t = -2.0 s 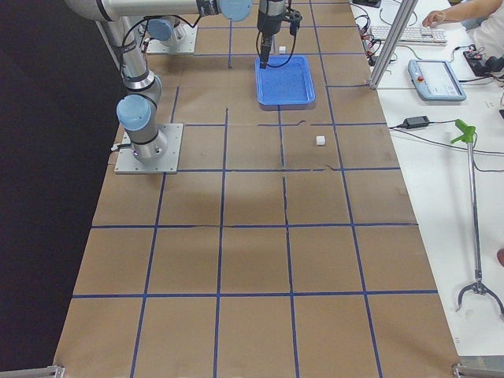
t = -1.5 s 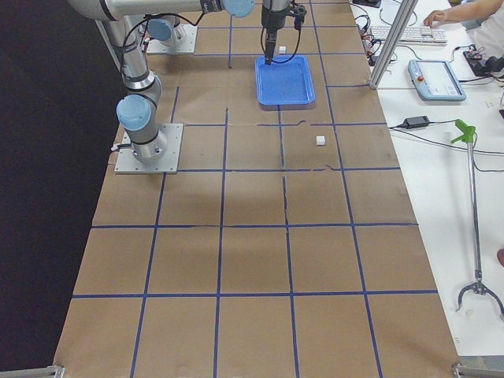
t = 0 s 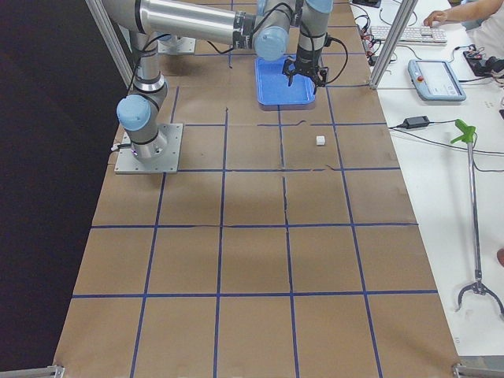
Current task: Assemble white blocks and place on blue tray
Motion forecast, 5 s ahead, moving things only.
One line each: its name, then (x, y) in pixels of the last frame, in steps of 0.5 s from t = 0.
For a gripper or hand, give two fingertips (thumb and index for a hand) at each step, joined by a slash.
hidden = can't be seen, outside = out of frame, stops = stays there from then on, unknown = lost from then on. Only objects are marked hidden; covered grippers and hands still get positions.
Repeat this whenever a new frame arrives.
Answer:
white block: hidden hidden hidden hidden (288, 40) (288, 46) (286, 59) hidden hidden hidden hidden
right gripper: (289, 86)/(315, 93) (317, 101)/(343, 103) (324, 113)/(347, 114) (319, 122)/(339, 125) (316, 131)/(331, 134) (316, 137)/(327, 139) (316, 139)/(325, 141) (312, 133)/(321, 134) (305, 121)/(315, 122) (299, 109)/(308, 111) (293, 98)/(302, 100)
left gripper: outside (280, 44)/(282, 40) (281, 43)/(283, 39) (283, 42)/(286, 38) (284, 43)/(288, 39) (284, 46)/(291, 44) (282, 58)/(290, 57) (280, 64)/(288, 64) (279, 64)/(288, 64) (278, 64)/(288, 64) outside

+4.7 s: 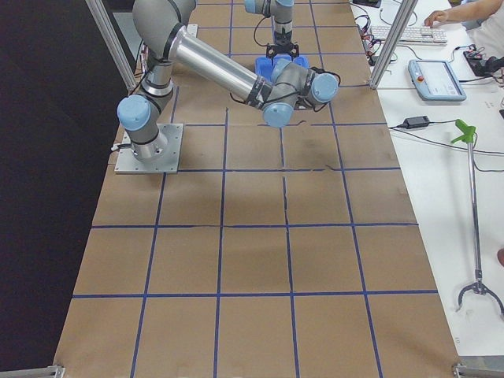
right gripper: (296, 104)/(306, 106) (290, 94)/(299, 95) (283, 84)/(292, 85) (278, 77)/(287, 78) stops
human hand: (432, 24)/(424, 24) outside outside outside outside outside outside outside outside (439, 6)/(434, 4) (434, 13)/(428, 11)

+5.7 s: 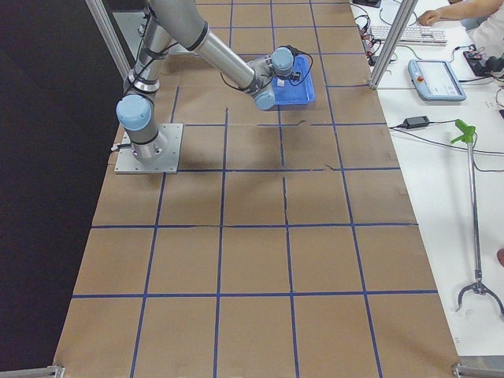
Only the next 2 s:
right gripper: (274, 76)/(289, 79) (277, 71)/(290, 78) (280, 67)/(290, 78) (283, 62)/(291, 77) (277, 55)/(279, 66)

